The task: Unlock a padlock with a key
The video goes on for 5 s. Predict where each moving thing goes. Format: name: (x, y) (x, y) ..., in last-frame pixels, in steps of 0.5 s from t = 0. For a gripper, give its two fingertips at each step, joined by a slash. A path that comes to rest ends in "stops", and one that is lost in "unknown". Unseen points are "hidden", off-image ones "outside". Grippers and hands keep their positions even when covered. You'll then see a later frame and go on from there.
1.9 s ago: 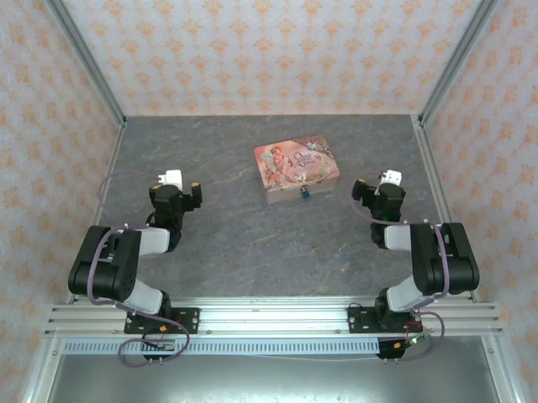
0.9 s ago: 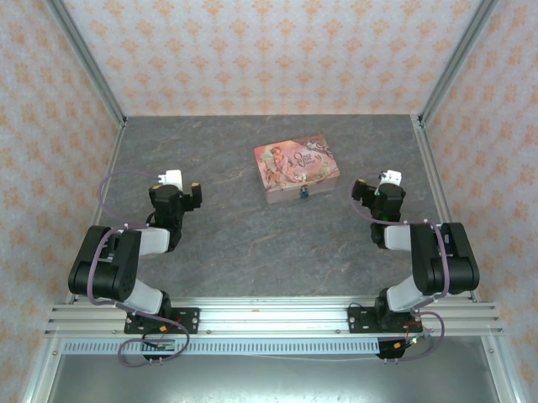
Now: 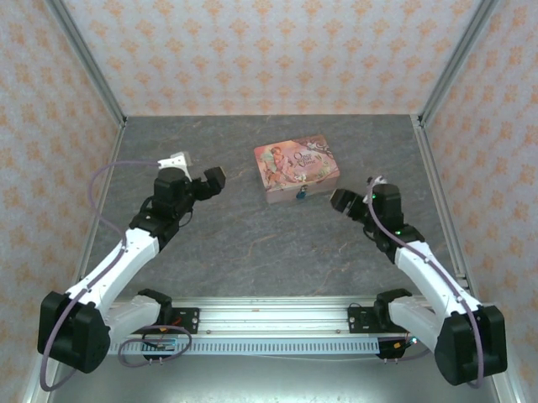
small silver key: (311, 249) (311, 249) (311, 249) (311, 249) hidden hidden (284, 193) (284, 191) (286, 188) stops
robot's left gripper: (192, 176)/(219, 169) (226, 196)/(250, 188) (229, 196)/(252, 187) (228, 196)/(251, 187) (226, 195)/(249, 186) (240, 184)/(259, 176) (277, 172)/(284, 173) (287, 178)/(290, 179) stops
robot's right gripper: (333, 197)/(355, 199) (314, 245)/(329, 246) (307, 244)/(319, 242) (311, 248)/(316, 247) (311, 244)/(311, 244) (297, 224)/(297, 223) (287, 199)/(287, 199) (287, 194)/(287, 194) (288, 191)/(290, 190) (287, 191)/(290, 188) (285, 189)/(285, 189)

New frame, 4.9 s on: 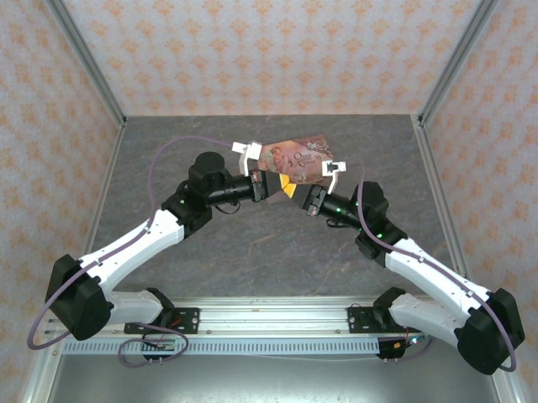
pink illustrated box: (297, 169) (297, 169) (297, 169) (297, 169) (297, 169) (297, 169) (297, 169) (297, 169) (297, 169) (290, 177) (282, 185)
small teal padlock: hidden hidden hidden hidden hidden hidden hidden (301, 193) (302, 193) (291, 202) (280, 212)
small silver key: (283, 186) (283, 186) (284, 187) (284, 187) (283, 187) (288, 187) (317, 191) (341, 195) (350, 202) (351, 206) (336, 206)
robot's left gripper: (289, 179)/(289, 179) (288, 178)/(288, 178) (287, 178)/(287, 178) (287, 178)/(287, 178) (287, 178)/(287, 178) (286, 178)/(287, 178) (270, 172)/(283, 172) (310, 156)/(325, 158) (330, 169)/(344, 172) (321, 178)/(335, 183) (300, 200)/(314, 205)
robot's right gripper: (285, 190)/(286, 189) (285, 190)/(286, 189) (288, 195)/(293, 190) (285, 195)/(291, 191) (281, 194)/(284, 191) (284, 192)/(284, 192) (303, 198)/(303, 198) (344, 203)/(344, 203) (351, 210)/(351, 210) (352, 214)/(352, 214) (336, 216)/(336, 216)

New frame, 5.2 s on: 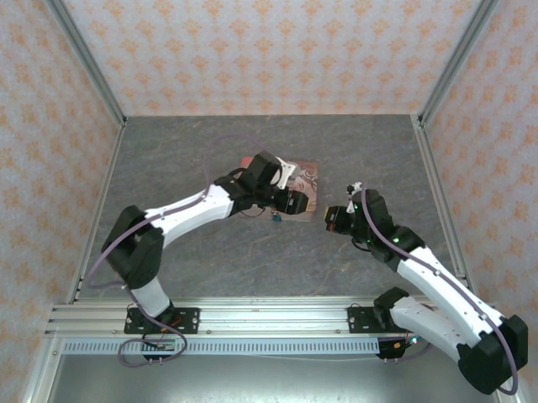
small silver key: (327, 206) (300, 191) (301, 190) (301, 188) (302, 188) (302, 188) (302, 188) (308, 190) (304, 218) (297, 225) (293, 221)
robot's left gripper: (295, 199)/(309, 204) (256, 214)/(273, 218) (262, 216)/(278, 217) (268, 221)/(282, 222) (270, 218)/(284, 219) (275, 217)/(285, 218) (277, 216)/(285, 217) (278, 216)/(283, 216) (283, 213)/(287, 212) (285, 216)/(288, 215) (286, 216)/(289, 215)
robot's right gripper: (325, 213)/(325, 213) (297, 199)/(297, 199) (298, 196)/(298, 196) (298, 197)/(298, 197) (298, 197)/(298, 197) (298, 197)/(298, 197) (298, 196)/(298, 196) (304, 198)/(304, 198) (305, 225)/(305, 225) (298, 231)/(298, 231) (293, 227)/(293, 227)

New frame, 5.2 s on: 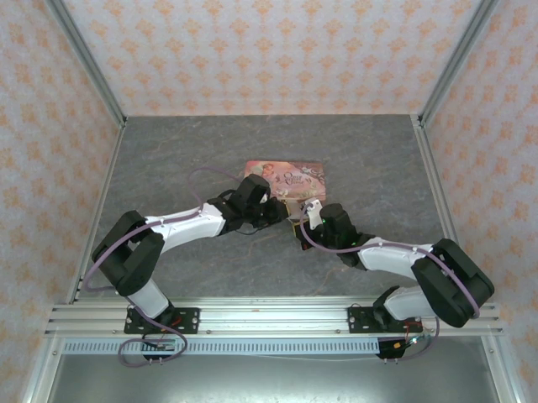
small silver key: (291, 220) (291, 219) (290, 218) (290, 219) (289, 219) (289, 218) (289, 217) (290, 217) (289, 217) (288, 217) (290, 205)

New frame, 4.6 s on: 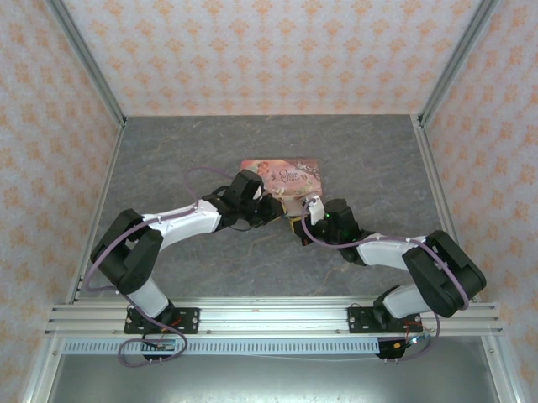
small teal padlock: hidden hidden hidden (281, 207) (275, 204) (269, 201) (267, 200) (268, 201) hidden hidden hidden
small silver key: (288, 217) (291, 202) (294, 187) (297, 172) (294, 176) (292, 181) stops
robot's left gripper: (283, 214)/(286, 212) (281, 209)/(283, 207) (266, 205)/(274, 201) (258, 213)/(266, 208) (252, 203)/(260, 198) (248, 197)/(259, 190) (243, 205)/(260, 206) (255, 202)/(268, 205) (264, 199)/(276, 202) (270, 201)/(277, 203) (271, 201)/(277, 202)
robot's right gripper: (290, 223)/(290, 223) (290, 223)/(290, 223) (302, 216)/(302, 216) (296, 177)/(296, 177) (294, 181)/(294, 181) (287, 190)/(287, 190) stops

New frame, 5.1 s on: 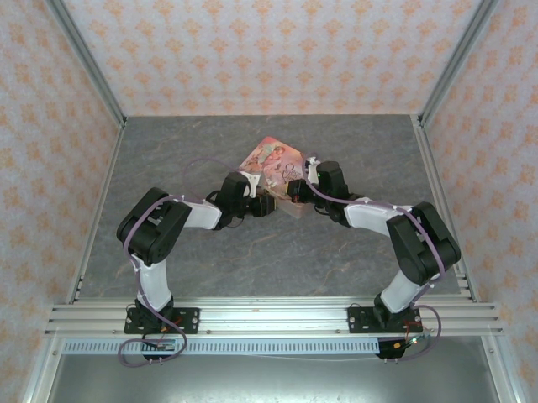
small silver key: (288, 181) (286, 195) (284, 210) (281, 220) (279, 217) (277, 213) (277, 212) (277, 212) (276, 210) stops
robot's right gripper: (285, 187)/(285, 187) (295, 194)/(295, 194) (293, 218)/(293, 218) (281, 224)/(281, 224) (278, 217)/(278, 217) (278, 216)/(278, 216) (280, 216)/(280, 216) (279, 217)/(279, 217) (278, 214)/(278, 214) stops

